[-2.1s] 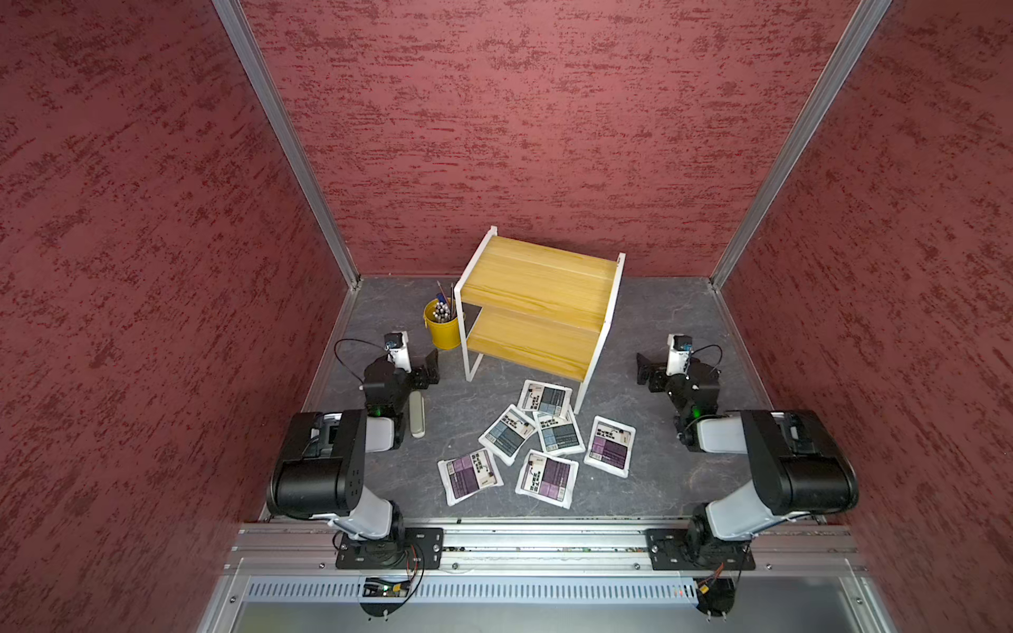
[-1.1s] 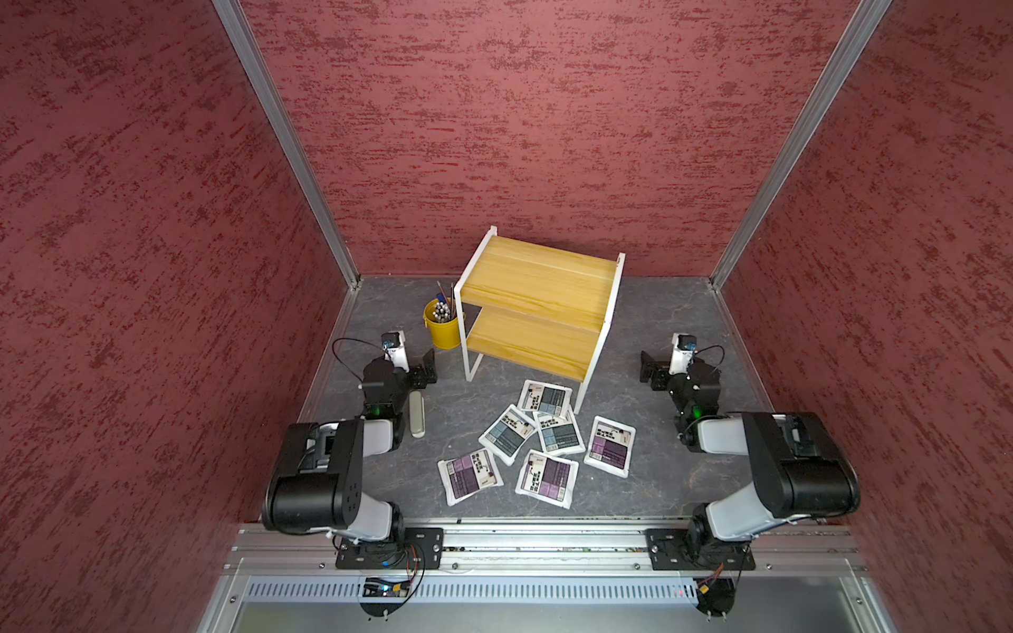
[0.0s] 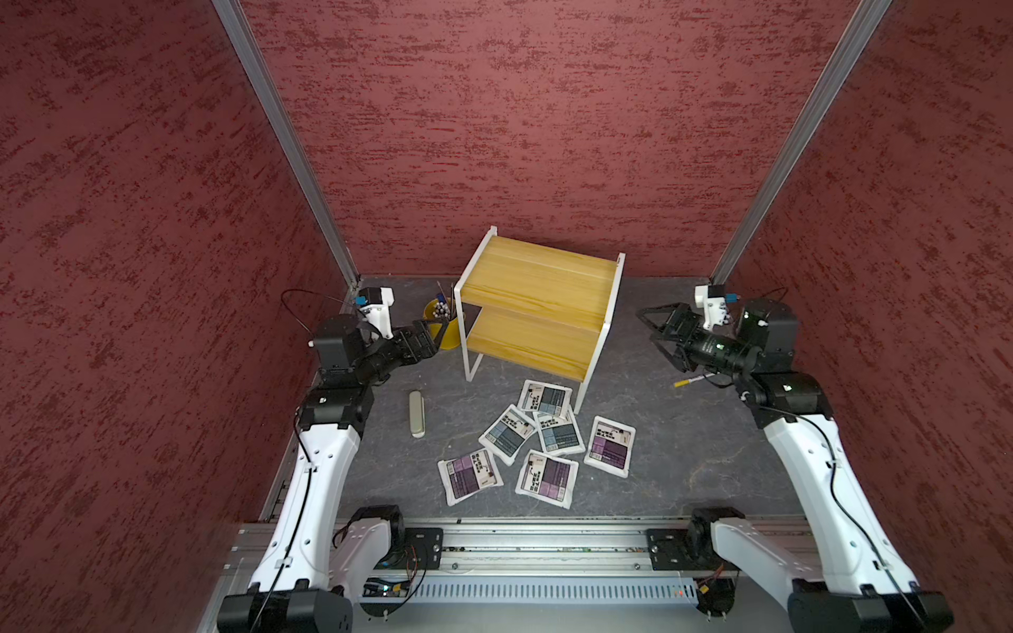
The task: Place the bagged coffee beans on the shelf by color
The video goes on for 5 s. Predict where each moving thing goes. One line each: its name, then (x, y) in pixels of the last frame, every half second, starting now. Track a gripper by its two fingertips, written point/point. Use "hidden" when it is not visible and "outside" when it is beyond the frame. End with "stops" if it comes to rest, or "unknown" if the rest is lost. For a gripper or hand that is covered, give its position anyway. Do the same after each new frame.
robot's left gripper: (417, 328)/(446, 321) (448, 298)/(469, 302) (467, 287)/(490, 295) (478, 291)/(504, 301) (483, 297)/(509, 307) (457, 318)/(484, 324) (493, 423)/(518, 433) (524, 437)/(553, 447) (532, 427)/(559, 437) (529, 420)/(555, 429) (525, 419)/(551, 427)
robot's right gripper: (637, 313)/(649, 336) (606, 300)/(613, 326) (593, 287)/(600, 314) (590, 268)/(600, 297) (602, 254)/(614, 281) (637, 289)/(653, 313) (635, 396)/(663, 422) (623, 455)/(649, 476) (613, 457)/(633, 474) (615, 458)/(625, 467) (618, 461)/(618, 462)

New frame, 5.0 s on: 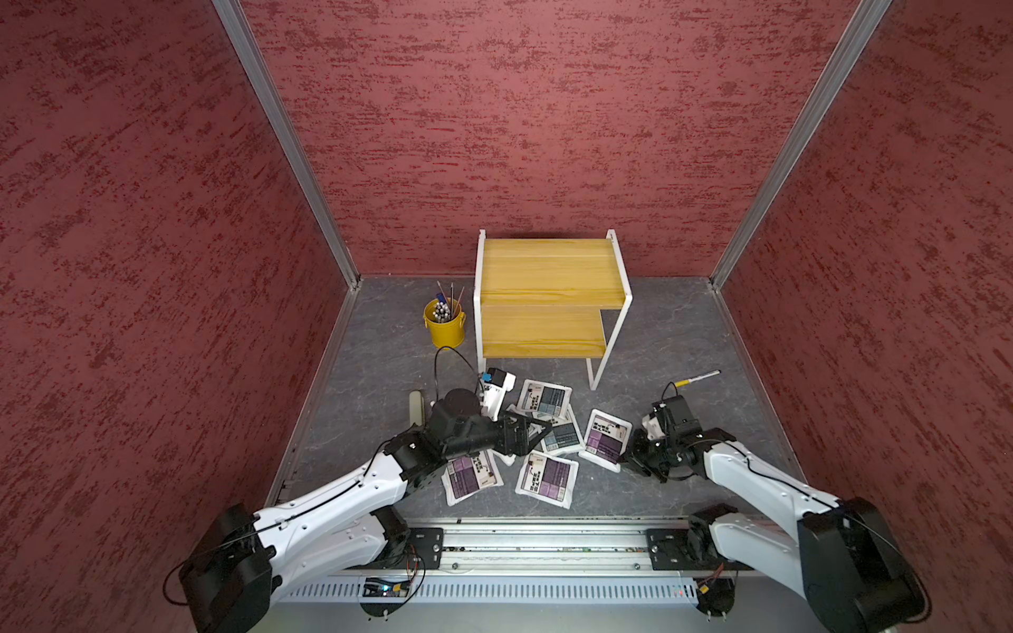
purple coffee bag: (605, 440) (627, 434) (655, 353) (648, 249) (565, 236) (508, 259) (502, 270) stops
robot's left gripper: (525, 419)/(551, 427) (520, 415)/(545, 420) (515, 381)/(536, 384) (495, 342)/(511, 344) (454, 318)/(467, 306) (446, 311)/(457, 296) (448, 314)/(459, 299) (449, 316)/(460, 300) (450, 317)/(463, 302) (492, 375)/(514, 375) (506, 459)/(533, 461)
robot's right gripper: (617, 461)/(618, 462) (632, 451)/(633, 451) (666, 390)/(666, 390) (661, 266)/(661, 266) (549, 253)/(549, 253) (525, 272)/(525, 272) (523, 278)/(523, 278) (522, 276)/(528, 283) (528, 273)/(538, 282) (556, 327)/(570, 332) (580, 439)/(596, 444)

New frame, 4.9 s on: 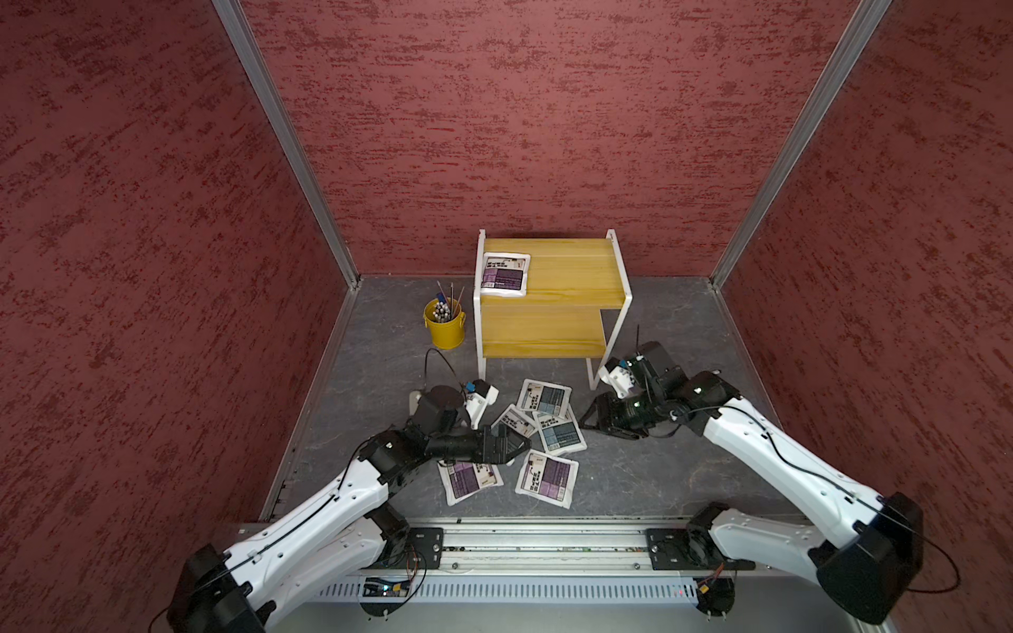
purple coffee bag: (546, 478) (546, 478) (546, 478) (548, 478) (554, 481) (560, 483) (561, 477) (564, 458) (558, 401) (547, 308) (553, 269)
robot's left gripper: (503, 443)/(530, 443) (512, 479)/(541, 482) (518, 491)/(547, 493) (526, 499)/(554, 501) (533, 490)/(559, 489) (537, 483)/(563, 481) (533, 477)/(558, 473) (518, 443)/(540, 441) (485, 391)/(506, 395) (470, 338)/(494, 340) (461, 314)/(486, 306)
robot's right gripper: (578, 425)/(595, 430) (571, 453)/(587, 457) (563, 453)/(578, 458) (557, 453)/(572, 458) (558, 460)/(571, 465) (562, 468)/(569, 471) (567, 468)/(568, 469) (570, 446)/(570, 446) (568, 392)/(569, 392) (563, 295)/(564, 295) (568, 249)/(569, 250)

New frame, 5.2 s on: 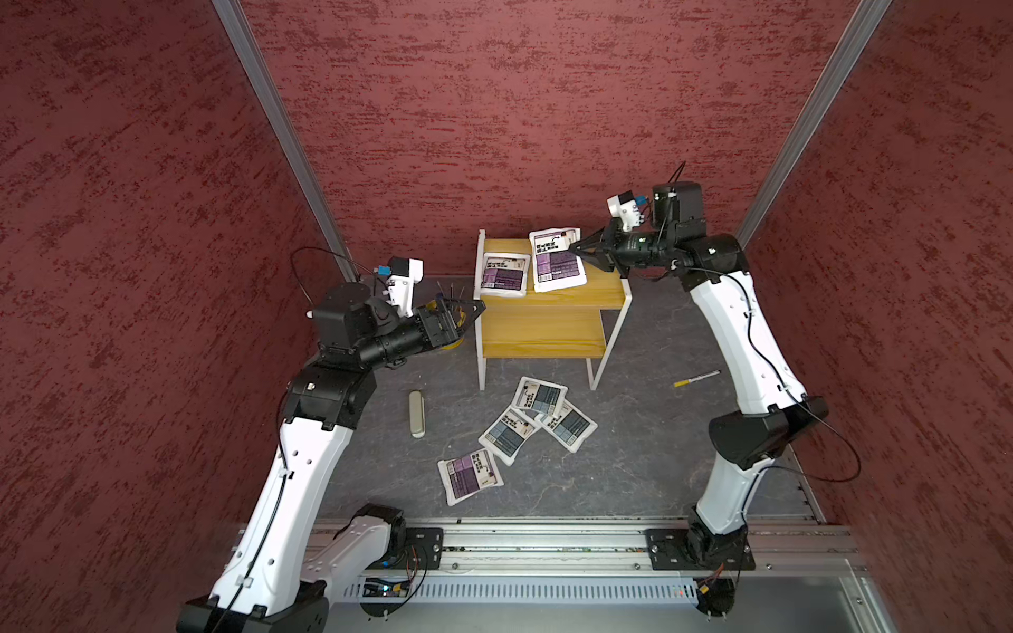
robot's left gripper: (459, 314)/(482, 305) (458, 316)/(480, 306) (458, 320)/(479, 309) (457, 320)/(478, 310) (457, 323)/(478, 311) (454, 324)/(475, 312) (452, 323)/(473, 311) (449, 329)/(470, 315) (437, 387)/(463, 366) (430, 469)/(459, 438) (436, 496)/(464, 461)
robot's right gripper: (573, 248)/(574, 248) (573, 250)/(574, 251) (573, 248)/(577, 253) (571, 251)/(576, 257) (567, 252)/(572, 258) (563, 255)/(568, 261) (563, 252)/(574, 263) (565, 246)/(577, 256) (544, 330)/(558, 332) (552, 401)/(566, 404) (538, 413)/(552, 416)

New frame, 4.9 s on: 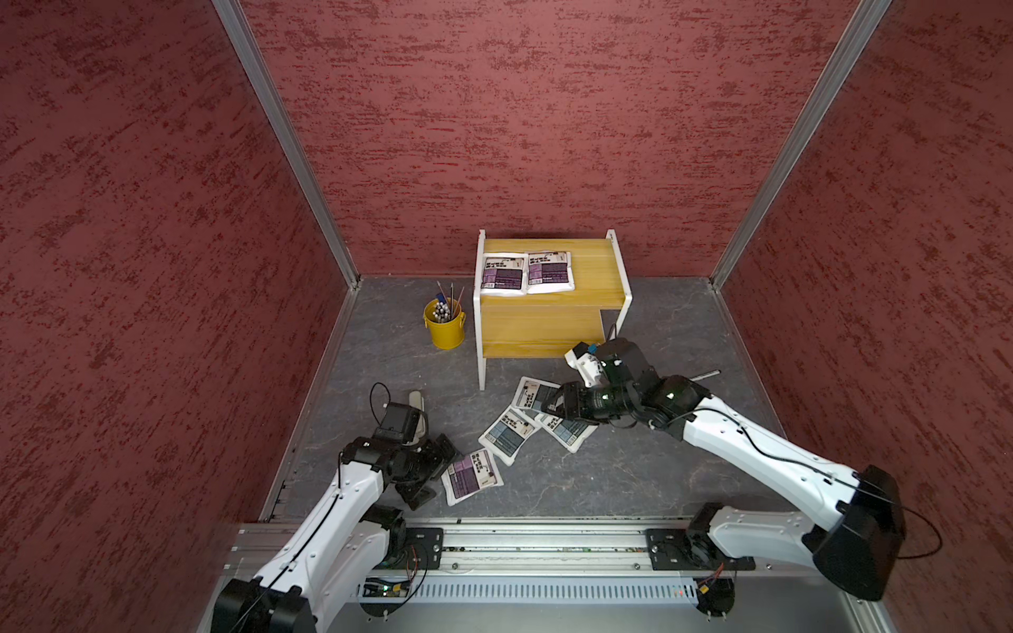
purple coffee bag: (470, 475) (472, 475) (475, 467) (474, 463) (473, 453) (474, 437) (476, 356) (494, 245) (526, 194) (536, 192) (540, 194)
robot's left gripper: (436, 492)/(463, 458) (448, 487)/(468, 458) (457, 481)/(471, 459) (457, 479)/(464, 468) (455, 477)/(455, 476) (457, 446)/(458, 446) (459, 387)/(460, 387) (475, 247)/(475, 247) (506, 214)/(506, 214) (521, 213)/(521, 212) (526, 215)/(526, 214)
robot's right gripper: (541, 409)/(555, 412) (520, 441)/(533, 443) (495, 472)/(508, 472) (488, 471)/(499, 472) (491, 472)/(504, 473) (514, 451)/(536, 447) (537, 389)/(557, 388) (541, 284)/(552, 288) (549, 236)/(556, 244) (539, 231)/(545, 240) (541, 221)/(544, 226)

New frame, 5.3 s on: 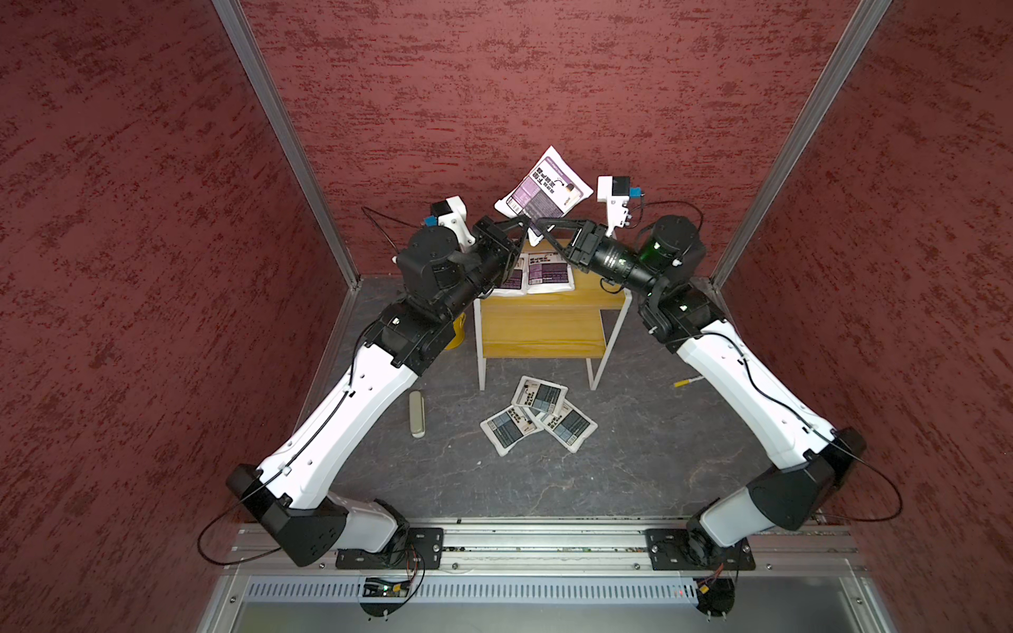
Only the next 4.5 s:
purple coffee bag: (543, 195) (547, 194) (579, 209) (603, 242) (602, 246) (596, 243) (584, 240) (577, 243) stops
robot's left gripper: (528, 219)/(528, 219) (525, 228)/(530, 213) (484, 256)/(495, 231) (503, 260)/(517, 241) (548, 250)/(563, 235) (560, 245)/(570, 229) (567, 239)/(573, 226) stops
robot's right gripper: (541, 220)/(543, 223) (546, 218)/(547, 219) (597, 213)/(597, 214) (610, 262)/(612, 264) (616, 268)/(617, 270) (606, 263)/(606, 264) (594, 260)/(594, 261) (588, 262)/(588, 264) (587, 264)/(588, 273) (587, 250)/(586, 257)

